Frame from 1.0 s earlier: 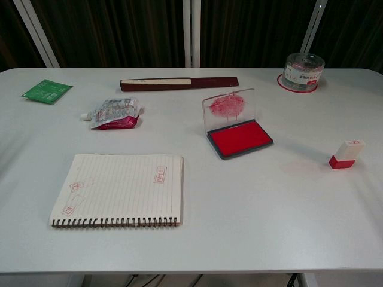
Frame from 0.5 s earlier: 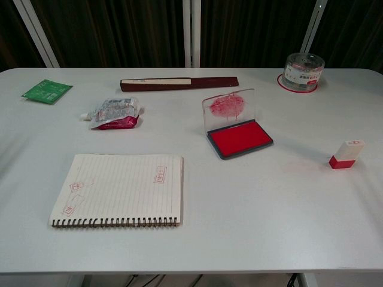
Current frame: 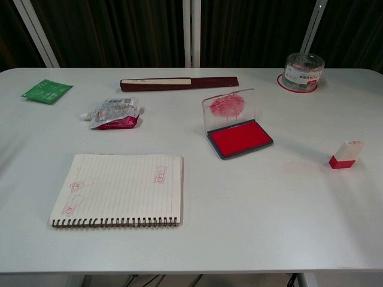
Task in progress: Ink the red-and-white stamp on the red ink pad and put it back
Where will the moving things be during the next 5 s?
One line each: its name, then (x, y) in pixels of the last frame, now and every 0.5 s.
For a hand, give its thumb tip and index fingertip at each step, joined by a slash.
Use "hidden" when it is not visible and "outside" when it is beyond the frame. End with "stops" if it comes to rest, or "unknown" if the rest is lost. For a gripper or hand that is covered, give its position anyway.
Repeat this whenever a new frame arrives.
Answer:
red-and-white stamp: (347, 154) (347, 154) (347, 154) (347, 154) (347, 154) (347, 154) (346, 154) (346, 153) (345, 151) (339, 143) (305, 127)
grey-and-black robot hand: outside outside (376, 149)/(339, 105) (363, 155)/(337, 129) (357, 158)/(337, 137) (352, 158)/(338, 142) (348, 157)/(339, 145) (346, 155)/(339, 146) (346, 155)/(340, 146) (339, 146)/(334, 136) (304, 128)/(299, 120)

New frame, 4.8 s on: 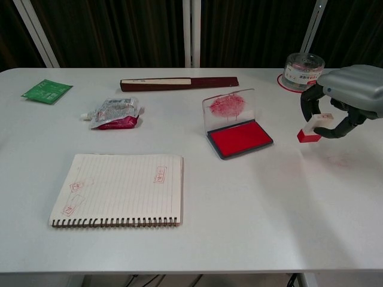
red-and-white stamp: (315, 128) (284, 124) (261, 124) (257, 127) (254, 118) (293, 130) (327, 144) (324, 150) stops
grey-and-black robot hand: (315, 130)/(309, 121) (283, 126)/(277, 118) (259, 125)/(253, 119) (255, 129)/(248, 123) (253, 120)/(246, 113) (292, 131)/(285, 124) (326, 146)/(319, 138) (324, 152)/(317, 144) (323, 153)/(315, 146) (328, 155)/(303, 130) (333, 157)/(291, 114)

